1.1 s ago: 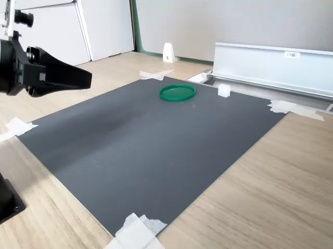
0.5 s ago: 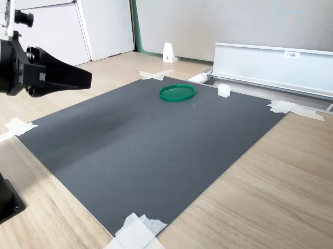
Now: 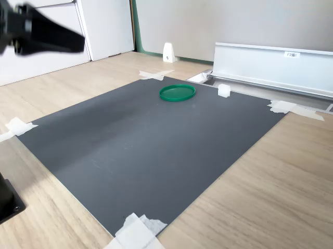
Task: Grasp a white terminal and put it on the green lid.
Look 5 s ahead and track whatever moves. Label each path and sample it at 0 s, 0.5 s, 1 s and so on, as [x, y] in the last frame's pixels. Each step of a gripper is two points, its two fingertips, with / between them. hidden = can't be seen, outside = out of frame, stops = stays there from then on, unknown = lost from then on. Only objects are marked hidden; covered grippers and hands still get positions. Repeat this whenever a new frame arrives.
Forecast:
white terminal: [224, 91] [224, 91] [224, 91] [224, 91] [224, 91] [224, 91] [224, 91] [224, 91] [224, 91] [223, 88] [222, 83]
gripper: [82, 49]/[82, 49] outside outside [180, 10]/[194, 9] outside [207, 12]/[236, 21] [213, 37]/[242, 44] [215, 63]/[243, 71] [213, 80]/[238, 91] [213, 84]/[236, 94] [218, 86]/[230, 91]

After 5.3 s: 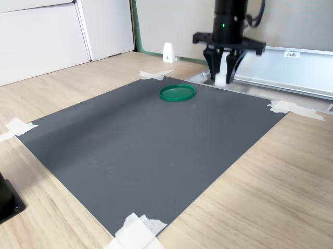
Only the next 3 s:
white terminal: [221, 80] [171, 70] [176, 80] [176, 83] [175, 86] stops
gripper: [216, 78]/[229, 82] [169, 65]/[183, 64] [170, 78]/[184, 76] [169, 86]/[184, 84] [162, 58]/[185, 55] outside outside

